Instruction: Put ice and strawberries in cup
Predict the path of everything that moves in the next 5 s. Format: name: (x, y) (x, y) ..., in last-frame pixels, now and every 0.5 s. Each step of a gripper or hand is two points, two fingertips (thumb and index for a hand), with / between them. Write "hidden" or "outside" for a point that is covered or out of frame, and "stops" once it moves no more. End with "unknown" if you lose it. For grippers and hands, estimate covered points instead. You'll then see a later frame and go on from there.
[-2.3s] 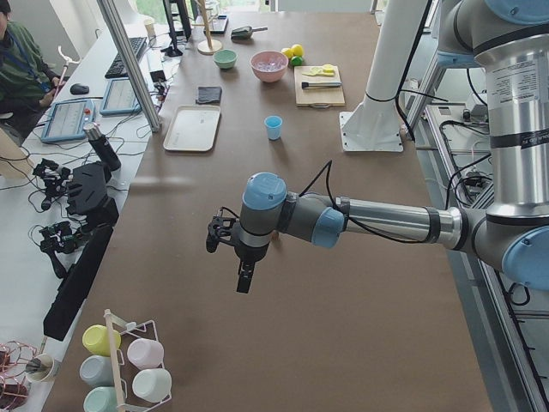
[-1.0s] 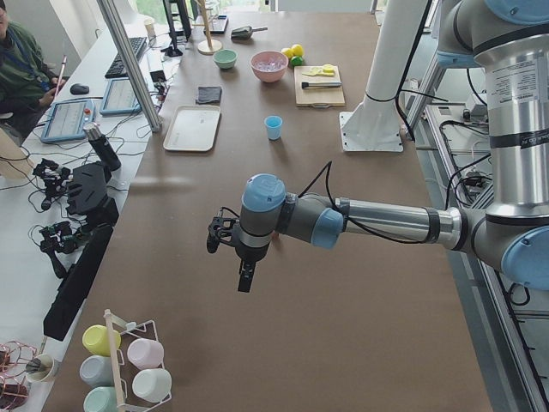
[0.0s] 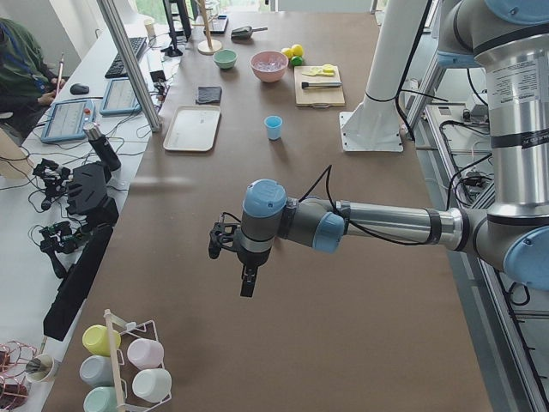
reacher stick with green handle: (58, 86) (52, 84) (42, 87) (32, 89) (33, 92) (39, 95) hidden hidden hidden hidden hidden
hand on the left: (53, 93)/(56, 95) (45, 87)/(48, 91) (37, 86)/(39, 90) (28, 85)/(31, 89) (29, 90)/(32, 93) (33, 95)/(36, 98) outside outside outside outside outside
hand on the right: (57, 82)/(63, 82) (54, 80)/(62, 82) (45, 79)/(51, 82) (35, 79)/(40, 83) (37, 82)/(42, 86) (44, 85)/(50, 89) (53, 84)/(58, 85) (61, 83)/(66, 81) outside outside outside
robot's left gripper: (245, 294)/(250, 265) (245, 297)/(249, 267) (245, 298)/(249, 269) (245, 297)/(250, 268) (251, 297)/(255, 268) (240, 293)/(244, 263) (233, 286)/(239, 257) (229, 282)/(237, 253) (225, 275)/(233, 247) stops
robot's right gripper: (265, 4)/outside (268, 4)/outside (269, 4)/outside (271, 4)/outside (271, 4)/outside (271, 6)/outside (271, 6)/(273, 0) (269, 6)/outside (260, 15)/(261, 8) (258, 33)/(258, 27) (263, 49)/(262, 43)

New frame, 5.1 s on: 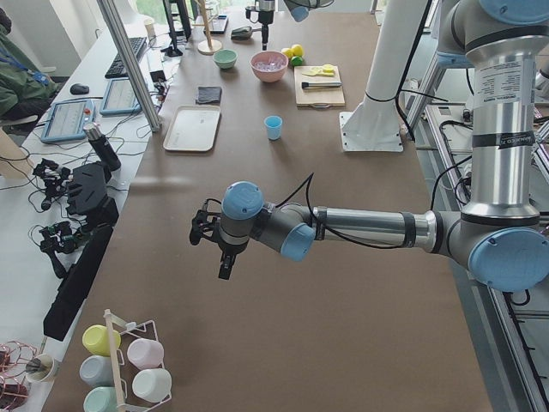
robot's right gripper: (263, 51)/(262, 44) (266, 63)/(266, 56) (267, 68)/(267, 61) (268, 70)/(268, 62) (268, 71)/(268, 62) (267, 73)/(266, 64) (266, 73)/(266, 66) (265, 69)/(265, 67) (264, 64)/(264, 62) (263, 60)/(263, 58) (261, 66)/(261, 64)

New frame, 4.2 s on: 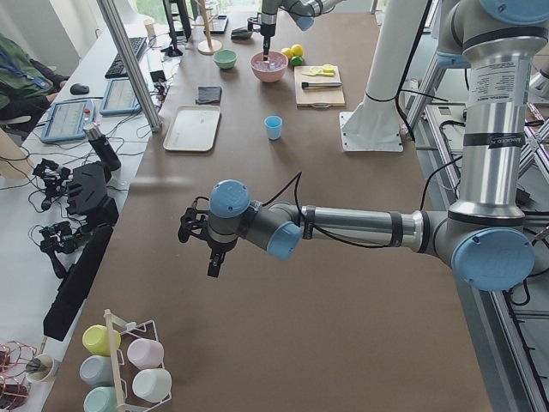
clear ice cube: (265, 60) (265, 66) (264, 71) (267, 84) (269, 98) (272, 112) hidden hidden hidden hidden hidden
reacher stick with green handle: hidden hidden hidden hidden hidden (36, 118) (32, 112) (29, 107) (27, 101) (36, 101) (41, 101)
hand on the left: outside outside outside outside outside (52, 94)/(55, 97) (44, 94)/(47, 98) (36, 94)/(40, 98) (29, 94)/(33, 99) (37, 93)/(41, 98) (44, 93)/(48, 97)
hand on the right: (63, 85)/(67, 82) (63, 85)/(67, 82) (63, 85)/(67, 82) (61, 86)/(66, 84) (59, 87)/(64, 86) (56, 88)/(62, 88) (46, 88)/(53, 89) (37, 88)/(45, 89) (29, 88)/(37, 89) (37, 88)/(45, 90) (46, 87)/(53, 89)
robot's right gripper: (264, 61)/(264, 58) (262, 63)/(262, 60) (261, 71)/(262, 69) (266, 85)/(266, 83) (271, 104)/(271, 101) (270, 114)/(270, 111) (269, 116)/(269, 114) (270, 116)/(270, 109) (262, 100)/(264, 93) (259, 77)/(260, 69) (262, 65)/(263, 56)

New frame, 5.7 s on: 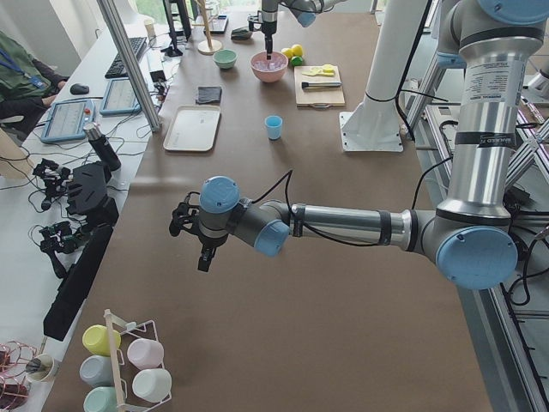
clear ice cube: (274, 68) (274, 68) (274, 68) (274, 68) (273, 68) (273, 68) (273, 68) (268, 65) (263, 63) (264, 77) (267, 94)
robot's left gripper: (206, 266)/(215, 239) (206, 266)/(215, 239) (204, 265)/(213, 238) (203, 264)/(212, 237) (201, 264)/(211, 237) (202, 264)/(212, 237) (201, 262)/(211, 236) (194, 260)/(204, 234) (189, 260)/(200, 234) (190, 263)/(200, 237) (187, 265)/(197, 239)
robot's right gripper: (267, 60)/(266, 50) (267, 65)/(265, 55) (270, 69)/(267, 59) (272, 71)/(269, 61) (273, 73)/(270, 62) (272, 74)/(270, 63) (271, 72)/(269, 66) (268, 69)/(266, 63) (261, 64)/(260, 59) (259, 71)/(259, 67) (265, 89)/(265, 85)

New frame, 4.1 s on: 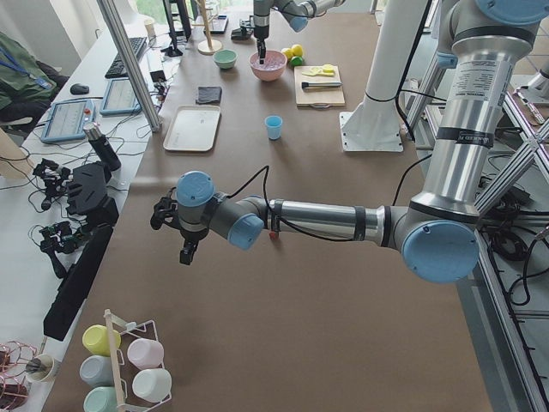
clear ice cube: (262, 63) (265, 80) (268, 97) (270, 110) hidden hidden hidden hidden hidden hidden hidden
hand on the right: outside outside outside outside outside outside outside outside (68, 76)/(73, 73) (67, 71)/(72, 69) (62, 67)/(68, 67)
robot's left gripper: (189, 260)/(200, 234) (189, 263)/(199, 237) (187, 266)/(197, 239) (187, 266)/(197, 240) (185, 265)/(195, 239) (183, 263)/(194, 237) (182, 255)/(191, 229) (206, 239)/(212, 214) (248, 230)/(252, 207) (260, 232)/(264, 211) (266, 238)/(271, 219)
robot's right gripper: (260, 64)/(259, 59) (260, 75)/(260, 71) (267, 93)/(266, 89) (268, 115)/(268, 111) (269, 119)/(269, 114) (268, 118)/(269, 110) (262, 106)/(264, 98) (254, 85)/(257, 78) (252, 73)/(255, 66) stops

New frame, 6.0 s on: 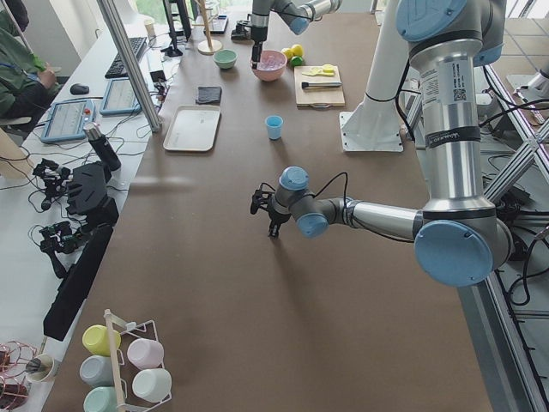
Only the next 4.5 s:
reacher stick with green handle: (17, 30) (17, 24) (17, 18) (15, 17) (14, 17) (16, 17) (22, 18) (38, 21) hidden hidden
hand on the left: (46, 70)/(52, 74) (35, 65)/(43, 67) (23, 60)/(33, 60) (20, 58)/(30, 56) (19, 57)/(30, 53) (21, 58)/(32, 54) (27, 60)/(37, 56) (41, 64)/(49, 61) outside outside
hand on the right: (45, 66)/(50, 68) (32, 44)/(31, 42) (19, 21)/(12, 17) (16, 14)/(8, 9) (20, 16)/(13, 11) (48, 40)/(51, 38) (72, 62)/(81, 62) (84, 71)/(89, 74) (82, 68)/(82, 71) (80, 64)/(76, 67)
robot's left gripper: (270, 237)/(272, 229) (270, 230)/(271, 223) (259, 201)/(261, 195) (254, 144)/(255, 138) (267, 119)/(267, 114) (270, 112)/(270, 107) (269, 117)/(269, 111) (271, 119)/(271, 114) (271, 122)/(271, 110) (257, 124)/(260, 107)
robot's right gripper: (253, 69)/(256, 63) (253, 69)/(256, 62) (252, 68)/(255, 62) (252, 67)/(255, 60) (252, 66)/(255, 59) (252, 66)/(255, 59) (252, 66)/(255, 59) (252, 66)/(255, 59) (251, 66)/(255, 59) (248, 58)/(251, 51)

